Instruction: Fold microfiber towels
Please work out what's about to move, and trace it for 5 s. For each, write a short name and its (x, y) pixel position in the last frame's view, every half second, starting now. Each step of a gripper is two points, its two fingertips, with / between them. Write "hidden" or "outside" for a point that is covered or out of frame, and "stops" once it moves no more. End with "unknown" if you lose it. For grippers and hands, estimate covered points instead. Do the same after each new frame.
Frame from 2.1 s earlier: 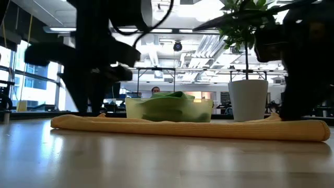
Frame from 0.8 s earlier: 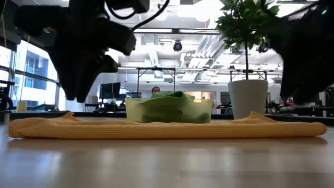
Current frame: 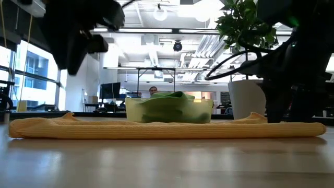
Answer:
orange microfiber towel: (168, 128) (187, 128) (252, 120) (236, 109) (211, 113) (195, 117) (192, 123) stops
robot's left gripper: (71, 78)/(63, 74) (83, 28)/(80, 20) (87, 10)/(84, 1) (88, 9)/(83, 1) (85, 7)/outside (83, 9)/(77, 1) (85, 10)/(80, 3) (86, 11)/(80, 4) (87, 11)/(81, 4) (87, 11)/(81, 4) (92, 14)/(87, 8)
robot's right gripper: (271, 136)/(287, 139) (291, 137)/(292, 137) (321, 89)/(321, 89) (241, 46)/(241, 46) (173, 73)/(173, 73) (156, 81)/(156, 81) (144, 70)/(159, 82) (215, 83)/(233, 90) (218, 103)/(239, 113) (226, 124)/(247, 132) (226, 130)/(236, 134)

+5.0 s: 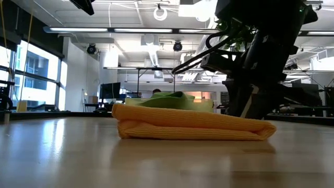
orange microfiber towel: (192, 124) (184, 120) (156, 107) (158, 96) (165, 92) (167, 92) stops
robot's left gripper: (92, 14)/(87, 8) (92, 14)/(87, 9) (92, 14)/(87, 9) (98, 18)/(94, 14) (101, 24)/(101, 21) (102, 29)/(103, 27) (102, 31)/(103, 29) (100, 21)/(101, 19) (80, 1)/outside outside outside
robot's right gripper: (226, 130)/(236, 134) (216, 126)/(216, 126) (170, 85)/(170, 85) (171, 73)/(171, 73) (176, 76)/(176, 76) (168, 82)/(168, 82) (167, 82)/(169, 80) (183, 58)/(187, 58) (209, 35)/(214, 40) (234, 29)/(237, 37) (237, 37)/(240, 46)

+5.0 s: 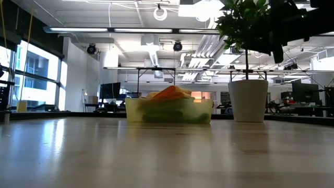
robot's left gripper: outside outside (73, 19)/(72, 13) (83, 46)/(82, 40) (97, 52)/(97, 47) (96, 59)/(97, 53) (95, 64)/(95, 58) stops
robot's right gripper: (237, 37)/(240, 46) (243, 48)/(244, 57) (245, 53)/(245, 64) (250, 71)/(250, 79) (252, 77)/(251, 83) stops

